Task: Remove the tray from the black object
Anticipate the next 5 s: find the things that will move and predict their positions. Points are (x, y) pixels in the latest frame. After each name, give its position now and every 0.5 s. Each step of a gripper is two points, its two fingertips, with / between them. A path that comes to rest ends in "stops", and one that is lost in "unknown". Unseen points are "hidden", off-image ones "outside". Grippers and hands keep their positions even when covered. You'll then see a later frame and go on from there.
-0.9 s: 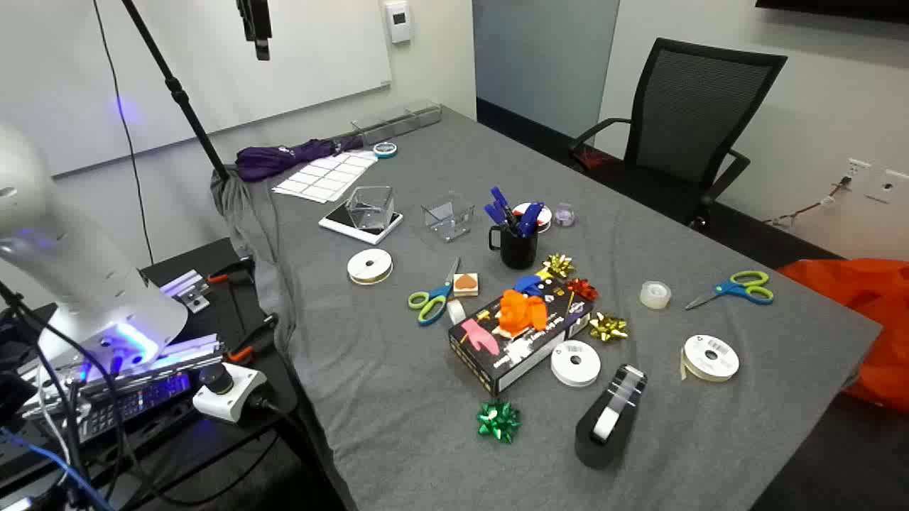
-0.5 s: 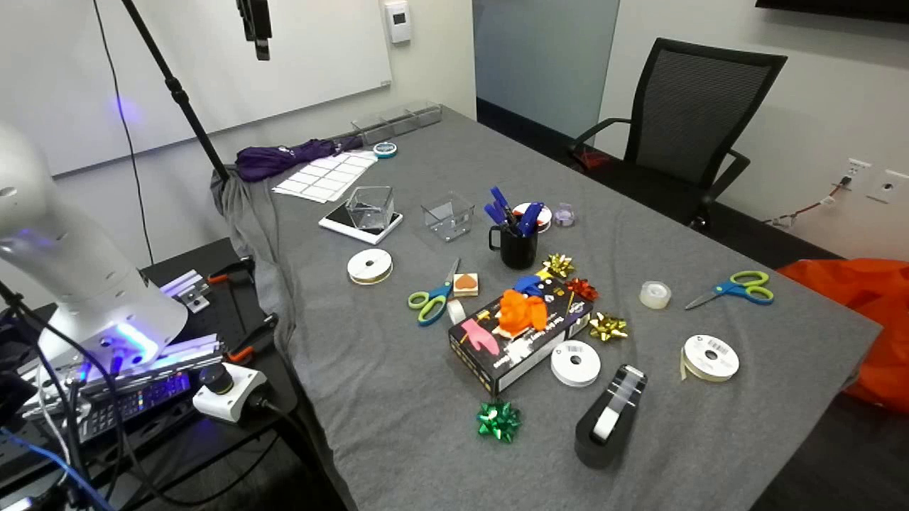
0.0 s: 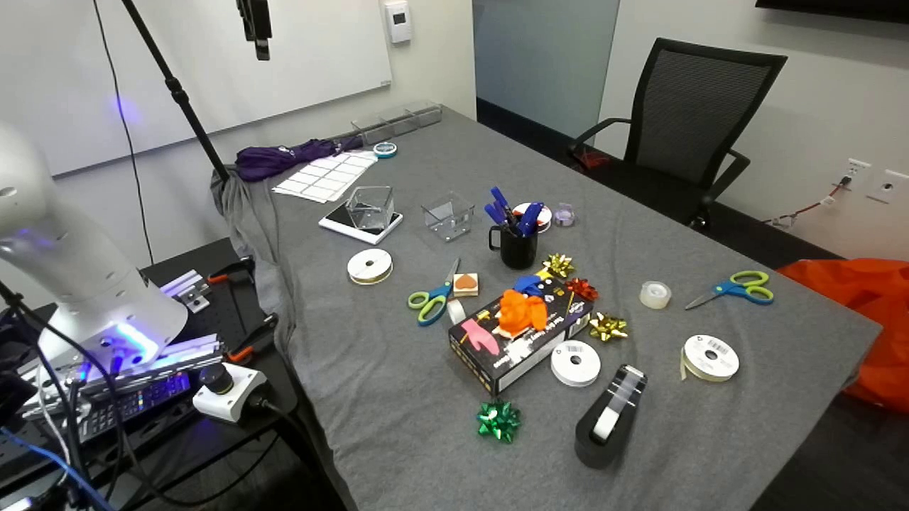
clear plastic tray: (369, 209) (369, 209) (369, 209) (369, 209) (369, 209) (369, 209) (369, 209) (369, 209) (369, 209) (369, 206) (374, 179)
gripper: (266, 57)/(254, 40) (287, 60)/(276, 42) (336, 91)/(328, 70) (360, 133)/(359, 115) (362, 154)/(365, 138) (363, 154)/(366, 138) (369, 187)/(372, 171) (374, 215)/(376, 199) (378, 225)/(378, 214) (383, 216)/(383, 215) (385, 192)/(385, 191)

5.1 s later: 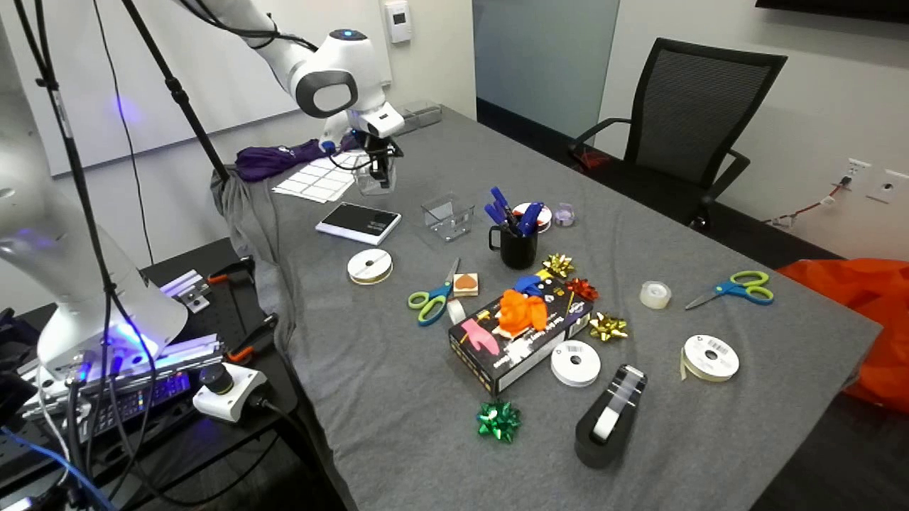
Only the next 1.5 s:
clear plastic tray: (375, 175) (407, 148) (429, 173) (433, 184)
gripper: (386, 187)/(386, 186) (411, 157)/(411, 156) (428, 184)/(429, 183) (427, 189)/(434, 184)

